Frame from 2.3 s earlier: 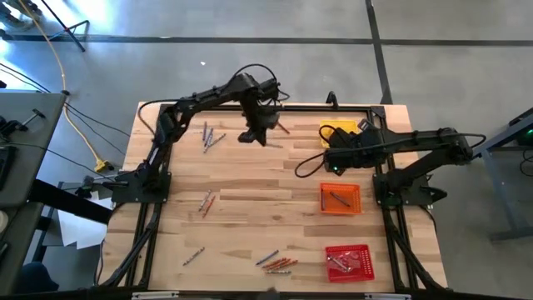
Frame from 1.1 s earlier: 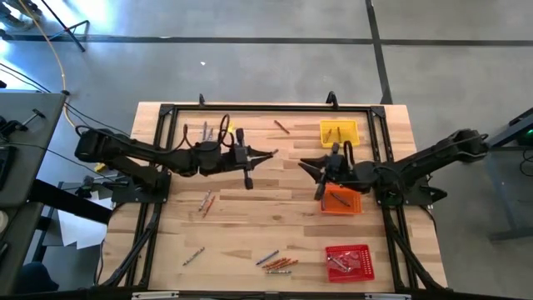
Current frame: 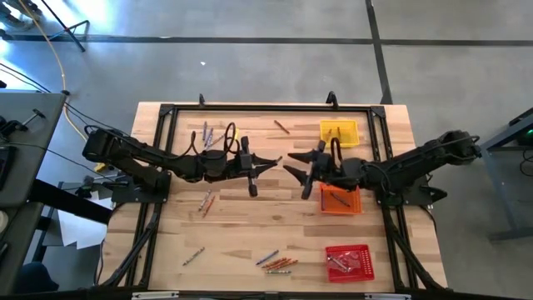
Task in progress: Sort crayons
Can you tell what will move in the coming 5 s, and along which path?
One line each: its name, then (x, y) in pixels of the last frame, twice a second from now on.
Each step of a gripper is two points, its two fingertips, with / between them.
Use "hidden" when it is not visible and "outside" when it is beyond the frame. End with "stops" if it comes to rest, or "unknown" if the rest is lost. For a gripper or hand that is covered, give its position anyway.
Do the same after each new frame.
gray crayon: (277, 163) (284, 163) (288, 161) (288, 159) (306, 150) (326, 204) hidden hidden hidden hidden hidden
robot's left gripper: (277, 163)/(277, 163) (285, 164)/(285, 164) (288, 165)/(288, 165) (288, 164)/(288, 166) (287, 166)/(288, 173) stops
robot's right gripper: (284, 166)/(287, 156) (283, 162)/(287, 152) (284, 159)/(286, 154) (285, 156)/(286, 156) (306, 152)/(306, 151) (324, 208)/(324, 208) (342, 256)/(342, 256) (349, 268)/(349, 268) (348, 255)/(348, 255) (348, 257)/(349, 256) (347, 260)/(349, 258)

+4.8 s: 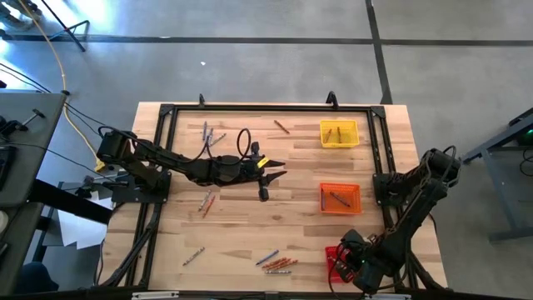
robot's left gripper: (286, 165)/(287, 171) (286, 165)/(287, 171) (286, 165)/(287, 171) (283, 166)/(284, 172) (275, 165)/(276, 170) (273, 163)/(275, 168) (266, 166)/(268, 172) (259, 166)/(261, 171) (258, 166)/(260, 171) stops
robot's right gripper: (348, 259)/(349, 259) (347, 260)/(349, 258) (346, 260)/(350, 258) (349, 263)/(353, 260) (334, 232)/(338, 229) (325, 184)/(328, 180) (293, 140)/(296, 137) (284, 133)/(287, 130) (278, 129)/(281, 126) (280, 126)/(283, 123) (282, 126)/(284, 123)

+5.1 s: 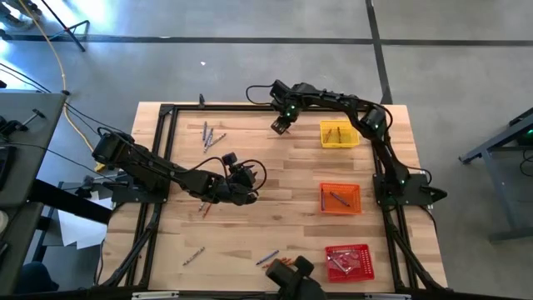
brown crayon: (281, 127) (286, 127) (291, 129) (301, 141) (313, 159) (325, 194) (336, 198) (331, 188) (331, 186) (344, 145) hidden
robot's left gripper: (254, 166)/(257, 171) (254, 166)/(256, 171) (254, 166)/(256, 171) (251, 166)/(253, 171) (250, 166)/(253, 171) (253, 166)/(256, 171) (261, 165)/(264, 170) (253, 145)/(257, 149) (240, 133)/(245, 138) (238, 124)/(243, 128) (240, 115)/(244, 119)
robot's right gripper: (282, 127)/(285, 124) (284, 130)/(286, 128) (289, 133)/(289, 133) (300, 127)/(300, 127) (314, 155)/(314, 155) (322, 198)/(322, 198) (328, 203)/(328, 203) (330, 186)/(330, 186) (331, 184)/(331, 184) (343, 142)/(343, 142) (357, 123)/(357, 123)

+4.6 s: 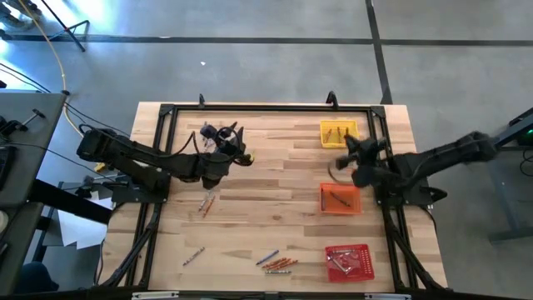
robot's left gripper: (237, 121)/(242, 125) (240, 113)/(245, 117) (237, 106)/(242, 109) (237, 105)/(241, 109) (235, 105)/(240, 109) (224, 122)/(228, 126) (218, 129)/(221, 134) (216, 129)/(219, 133) (219, 133)/(221, 137) (219, 134)/(221, 138) (216, 137)/(218, 141)
robot's right gripper: (346, 135)/(346, 135) (357, 122)/(357, 122) (345, 121)/(345, 121) (339, 125)/(339, 125) (332, 129)/(338, 127) (312, 127)/(316, 123) (301, 149)/(303, 143) stops

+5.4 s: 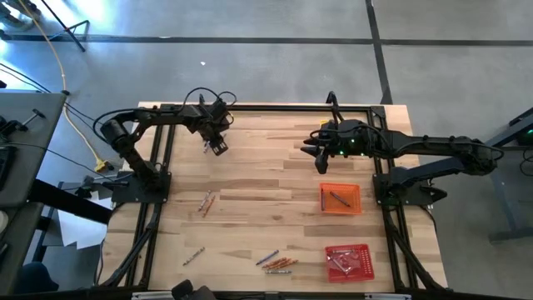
gray crayon: (217, 140) (218, 141) (224, 145) (244, 148) (275, 142) (290, 134) (293, 134) (295, 139) (297, 142) (297, 142) (305, 135)
robot's left gripper: (216, 139)/(219, 143) (216, 143)/(217, 145) (219, 146)/(219, 146) (242, 151)/(242, 151) (279, 143)/(279, 143) (290, 132)/(290, 132) (293, 134)/(293, 134) (297, 141)/(297, 141) (297, 144)/(297, 144) (297, 144)/(298, 145) (296, 144)/(297, 150)
robot's right gripper: (301, 149)/(303, 143) (301, 149)/(304, 143) (301, 149)/(304, 143) (307, 143)/(310, 138) (310, 133)/(314, 128) (301, 134)/(305, 129) (298, 138)/(300, 132) (298, 139)/(300, 133) (297, 140)/(299, 136) (298, 139)/(298, 138) (303, 130)/(303, 130)

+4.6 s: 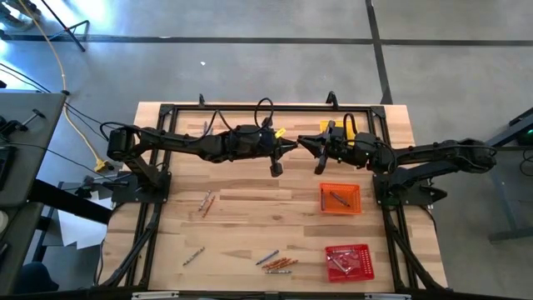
gray crayon: (297, 142) (306, 133) (331, 168) hidden hidden hidden hidden hidden (341, 259) stops
robot's left gripper: (297, 144)/(298, 146) (294, 145)/(295, 151) (284, 145)/(286, 151) (280, 147)/(282, 153) (282, 161)/(284, 167) (280, 162)/(281, 168) (280, 162)/(281, 168) (262, 164)/(263, 170) (222, 159)/(223, 163) (204, 140)/(208, 144) (203, 131)/(207, 135)
robot's right gripper: (298, 139)/(298, 138) (305, 133)/(306, 133) (322, 195)/(322, 195) (338, 244)/(339, 243) (343, 257)/(343, 257) (338, 252)/(338, 251) (340, 256)/(342, 254) (328, 243)/(331, 240) (304, 191)/(306, 188) (294, 172)/(296, 169) (295, 169)/(296, 166)

